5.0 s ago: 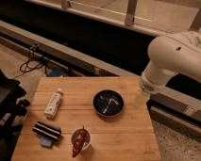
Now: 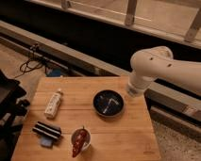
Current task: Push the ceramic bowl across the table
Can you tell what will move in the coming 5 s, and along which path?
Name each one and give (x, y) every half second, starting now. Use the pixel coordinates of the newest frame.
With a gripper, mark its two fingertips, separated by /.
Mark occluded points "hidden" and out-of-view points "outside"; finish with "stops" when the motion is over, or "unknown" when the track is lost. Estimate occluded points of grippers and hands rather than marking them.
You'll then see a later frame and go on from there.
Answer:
robot's right gripper: (127, 101)/(128, 99) (127, 102)/(128, 100) (127, 102)/(128, 100) (128, 102)/(129, 101) (129, 102)/(130, 101) stops

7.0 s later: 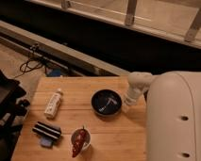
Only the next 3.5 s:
black ceramic bowl: (106, 103) (103, 102) (99, 100) (96, 99) (92, 97) (88, 95) (87, 94) (86, 94)
robot's right gripper: (123, 113)/(125, 109) (120, 110)/(121, 109) (117, 108)/(118, 107) (112, 107)/(113, 106) (107, 105)/(108, 104) (103, 103)/(104, 102) (100, 103)/(103, 100) (97, 106)/(104, 96)

